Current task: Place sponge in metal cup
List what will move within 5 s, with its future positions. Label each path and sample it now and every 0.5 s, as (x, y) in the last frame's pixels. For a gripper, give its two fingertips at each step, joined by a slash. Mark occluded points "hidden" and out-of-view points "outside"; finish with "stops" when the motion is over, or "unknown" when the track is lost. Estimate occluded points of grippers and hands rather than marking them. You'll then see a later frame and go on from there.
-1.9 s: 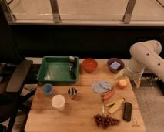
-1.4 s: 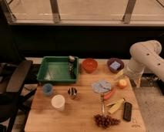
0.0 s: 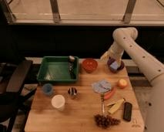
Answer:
robot's right gripper: (117, 66)/(101, 62) (117, 65)/(101, 61) (120, 65)/(104, 60) (120, 66)/(106, 60) (119, 67)/(106, 60) (118, 67)/(106, 60) (119, 68)/(107, 60) (120, 69)/(108, 61) (120, 71)/(109, 62) (120, 71)/(109, 62) (116, 69)/(110, 64)

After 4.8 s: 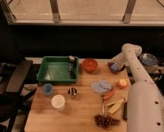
blue sponge: (115, 67) (113, 65) (111, 65) (105, 69) (99, 73) (94, 77) (91, 79) (81, 85) (75, 88) (74, 90) (72, 91)
robot's right gripper: (118, 70)/(109, 63) (114, 67)/(112, 65) (113, 63)/(112, 63) (107, 62)/(106, 61) (97, 72)/(96, 72) (95, 77)/(94, 76) (92, 79)/(91, 79) (82, 86)/(81, 86) (78, 88)/(75, 89) (78, 87)/(69, 93) (79, 87)/(67, 95)

